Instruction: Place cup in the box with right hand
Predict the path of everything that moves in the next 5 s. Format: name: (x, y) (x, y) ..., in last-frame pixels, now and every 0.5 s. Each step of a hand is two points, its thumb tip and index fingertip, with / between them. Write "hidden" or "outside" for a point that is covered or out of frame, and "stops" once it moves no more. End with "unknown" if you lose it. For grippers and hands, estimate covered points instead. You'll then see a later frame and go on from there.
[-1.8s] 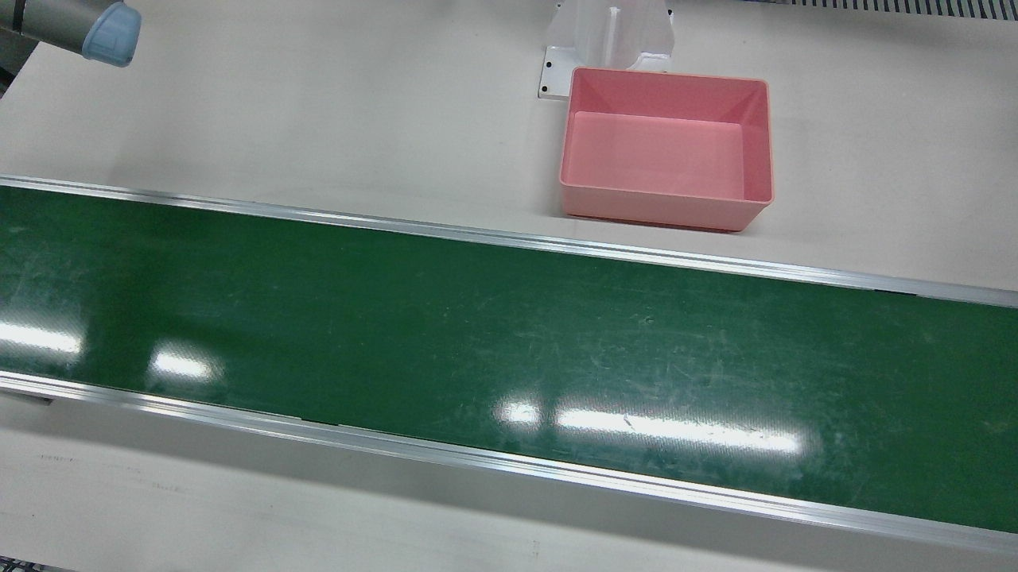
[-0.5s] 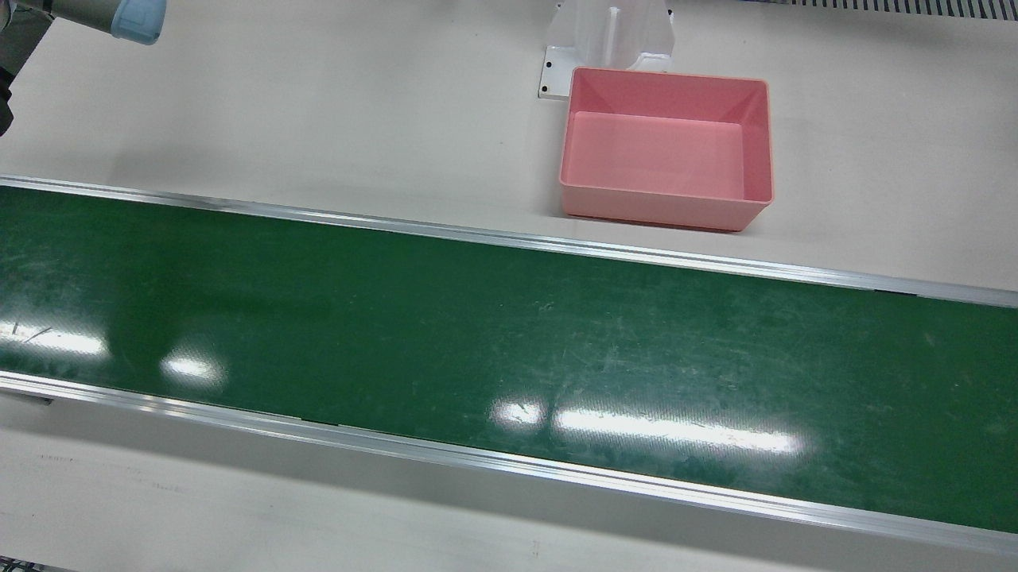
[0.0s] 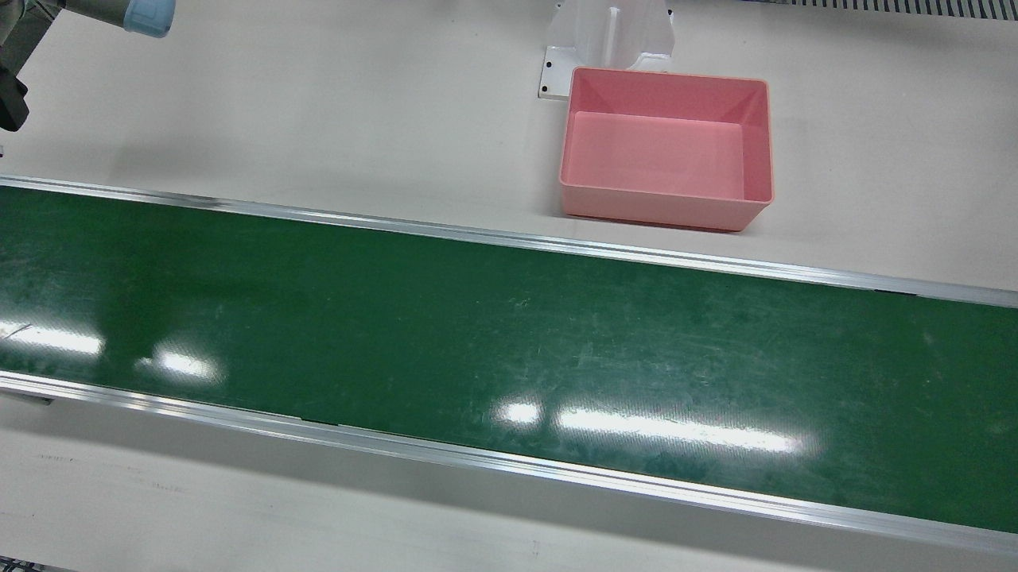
light blue plastic cup: hidden hidden hidden hidden hidden hidden (1015, 394) (988, 388) (955, 380) (921, 375) (887, 370)
white five-fingered robot hand: outside outside (68, 211)/(0, 318) (73, 209)/(0, 321) (80, 205)/(0, 324) (80, 205)/(0, 324) (81, 208)/(0, 325) (81, 210)/(0, 326) (81, 211)/(0, 327) (78, 224)/(0, 330) (74, 236)/(0, 334)

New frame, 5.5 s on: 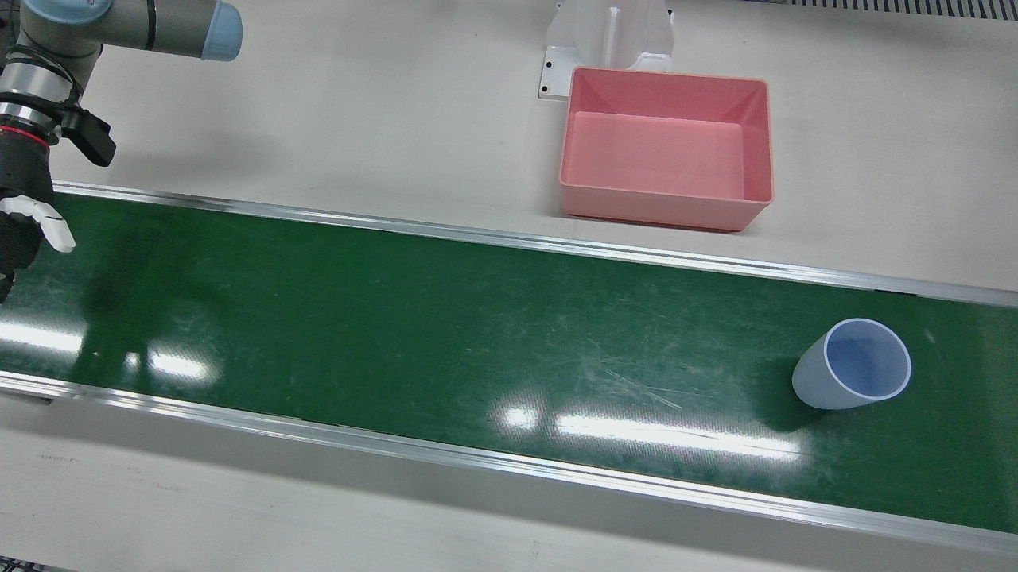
light blue plastic cup: (853, 365) (806, 359) (762, 352) (725, 346) (692, 341) (660, 337) (614, 331) (554, 324) (516, 318) (479, 313) (444, 309)
white five-fingered robot hand: (70, 249)/(0, 337) (99, 219)/(0, 341) (122, 204)/(2, 349) (129, 202)/(4, 351) (129, 202)/(4, 351) (127, 202)/(4, 351) (147, 213)/(28, 360) (189, 232)/(76, 376) (219, 231)/(115, 376) (248, 231)/(153, 375) (272, 231)/(185, 375)

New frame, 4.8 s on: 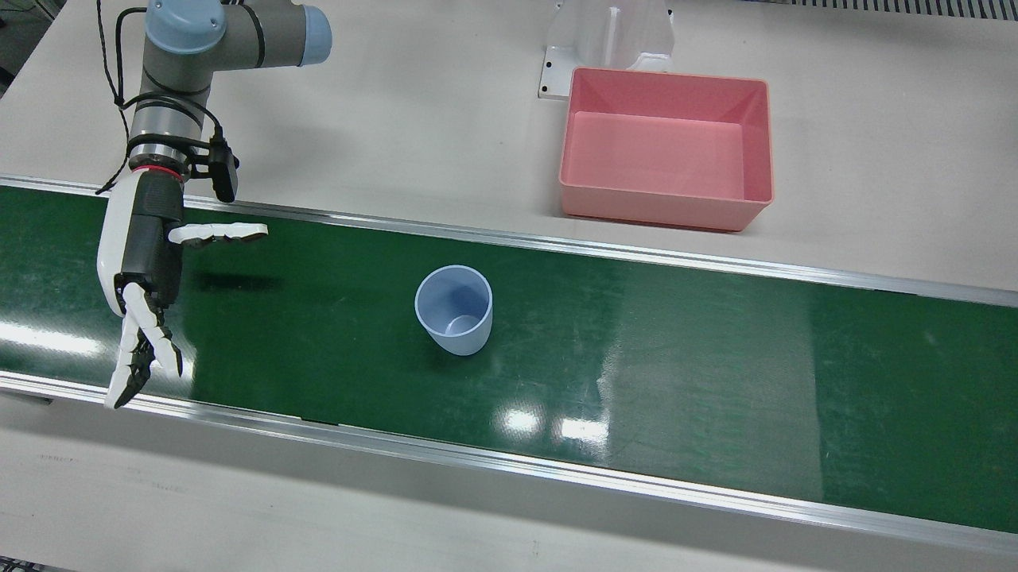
light blue plastic cup: (455, 310) (425, 306) (391, 301) (357, 297) (323, 292) (293, 289) (251, 274) (204, 256) (233, 214) (301, 161) (376, 111)
white five-fingered robot hand: (267, 230)/(178, 375) (281, 232)/(197, 375) (290, 231)/(210, 374) (300, 231)/(223, 374) (309, 231)/(235, 374) (311, 232)/(233, 375) (288, 233)/(226, 354) (255, 235)/(216, 325) (288, 197)/(258, 282) (355, 139)/(327, 233) (426, 85)/(403, 186)

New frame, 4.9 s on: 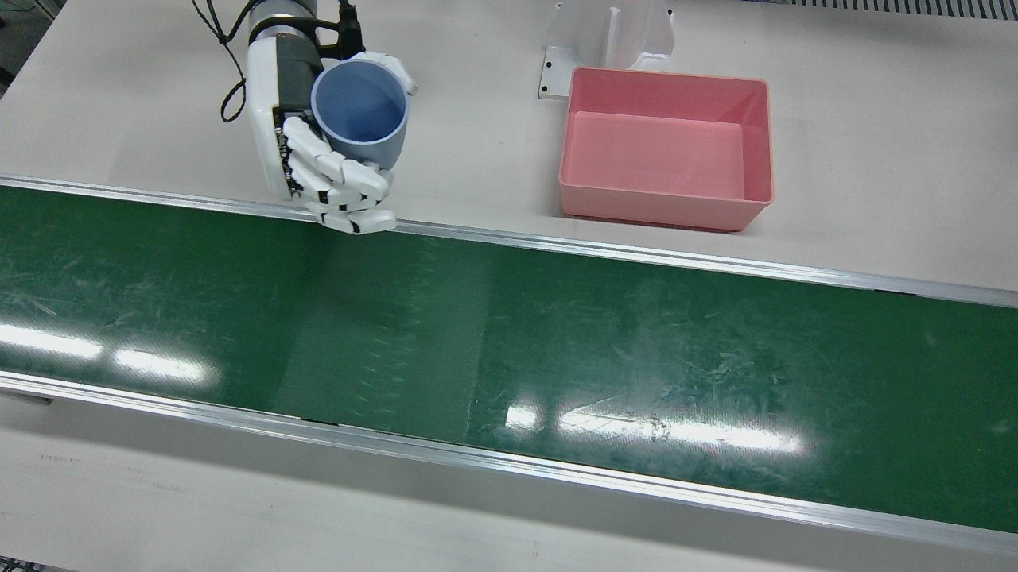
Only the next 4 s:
light blue plastic cup: (361, 114) (471, 87) (542, 74) (594, 65) (612, 60) (629, 107) (648, 146) (678, 135) (708, 125)
white five-fingered robot hand: (414, 89)/(387, 191) (509, 60)/(513, 156) (560, 40)/(600, 128) (596, 26)/(665, 105) (612, 21)/(686, 95) (631, 18)/(689, 92) (613, 13)/(678, 95) (421, 71)/(384, 182) (229, 129)/(90, 269)

